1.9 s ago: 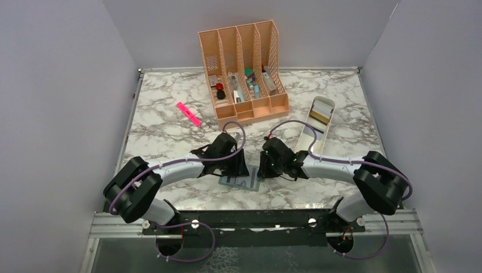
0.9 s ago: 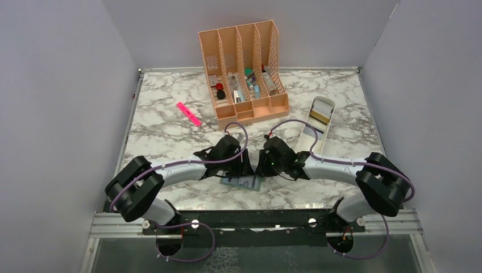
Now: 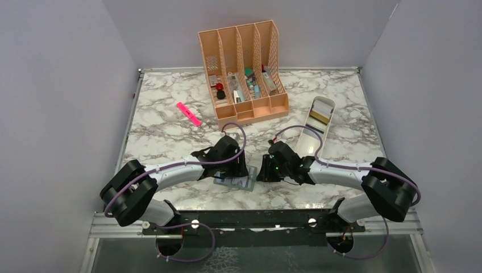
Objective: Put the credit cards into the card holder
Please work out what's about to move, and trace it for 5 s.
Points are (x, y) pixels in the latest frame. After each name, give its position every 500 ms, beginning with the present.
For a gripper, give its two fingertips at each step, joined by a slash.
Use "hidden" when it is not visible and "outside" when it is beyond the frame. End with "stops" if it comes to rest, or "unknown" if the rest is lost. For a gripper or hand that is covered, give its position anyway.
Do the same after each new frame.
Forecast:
robot's left gripper: (236, 174)/(247, 173) (240, 174)/(249, 174) (238, 173)/(251, 172) (238, 173)/(251, 173) (242, 174)/(255, 174) (240, 171)/(254, 170) (216, 165)/(230, 162) (217, 171)/(231, 168) (219, 170)/(233, 166) (224, 173)/(231, 171) (232, 169)/(234, 169)
robot's right gripper: (257, 179)/(262, 179) (253, 178)/(256, 179) (254, 178)/(257, 178) (254, 178)/(257, 178) (254, 177)/(257, 177) (257, 175)/(261, 175) (246, 172)/(250, 172) stops

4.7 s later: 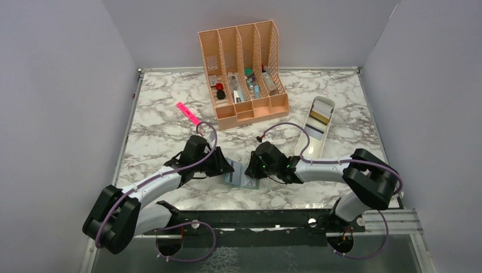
robot's left gripper: (229, 171)/(233, 169) (232, 169)/(234, 169) (234, 169)/(235, 168) (237, 168)/(237, 168) (238, 168)/(238, 168) (240, 168)/(240, 168) (240, 166)/(240, 166) (238, 168)/(239, 167) (234, 172)/(237, 171) stops
robot's right gripper: (247, 172)/(250, 172) (247, 172)/(250, 172) (247, 172)/(250, 172) (247, 172)/(250, 172) (246, 172)/(249, 171) (245, 171)/(249, 171) (259, 170)/(266, 169) (282, 138)/(293, 136) (307, 126)/(317, 122) (315, 118)/(325, 111) (318, 113)/(325, 108)

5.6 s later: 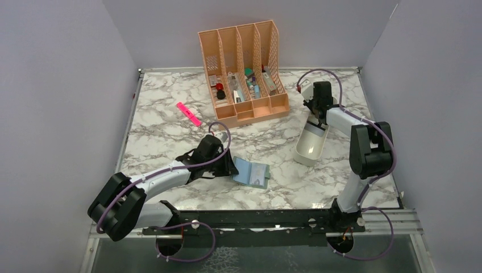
gold credit card: hidden hidden (314, 115) (282, 143) (263, 161) (256, 167) (255, 168) (254, 169) (252, 170) stops
robot's right gripper: (321, 109)/(324, 107) (322, 107)/(322, 107) (317, 109)/(317, 109) (284, 138)/(284, 138) (261, 159)/(261, 159) (258, 162)/(258, 162) (258, 163)/(258, 163) (257, 163)/(257, 163) (254, 165)/(254, 165) stops

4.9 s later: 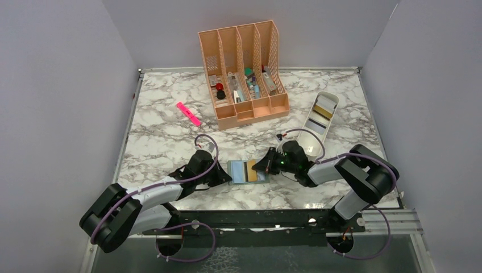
gold credit card: (251, 170) (246, 172) (247, 171) (245, 171) (244, 171) stops
robot's left gripper: (231, 178)/(231, 178) (231, 178)/(231, 178) (232, 177)/(232, 177) (232, 177)/(232, 177) (231, 178)/(231, 178) (231, 178)/(231, 178) (230, 179)/(230, 179) (229, 177)/(230, 177) (222, 169)/(234, 166) (218, 160)/(236, 160) (217, 161)/(236, 162)
robot's right gripper: (253, 168)/(253, 168) (248, 168)/(249, 169) (250, 164)/(255, 165) (243, 170)/(248, 170) (242, 170)/(247, 170) (243, 170)/(249, 170) (239, 171)/(245, 171) (241, 166)/(247, 165) (266, 130)/(274, 126) (313, 112)/(321, 109) (320, 115)/(326, 111)

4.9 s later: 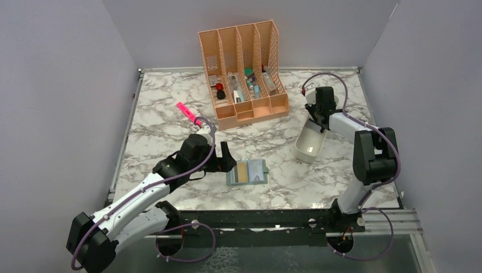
gold credit card: hidden hidden hidden hidden hidden (303, 111) (271, 137) (265, 128) (296, 117) (318, 110) (323, 110)
robot's left gripper: (217, 161)/(236, 162) (217, 162)/(236, 163) (217, 162)/(236, 163) (217, 162)/(236, 163) (218, 162)/(235, 163) (224, 159)/(238, 158) (239, 154)/(245, 152) (245, 151)/(249, 150) (233, 157)/(242, 156) (228, 159)/(240, 159) (227, 162)/(241, 162)
robot's right gripper: (319, 117)/(325, 113) (320, 111)/(327, 106) (325, 110)/(328, 107) (327, 109)/(327, 109) (323, 109)/(323, 109) (307, 111)/(307, 111) (271, 144)/(271, 144) (264, 142)/(264, 142) (295, 114)/(295, 114) (323, 112)/(324, 112) (324, 111)/(325, 110)

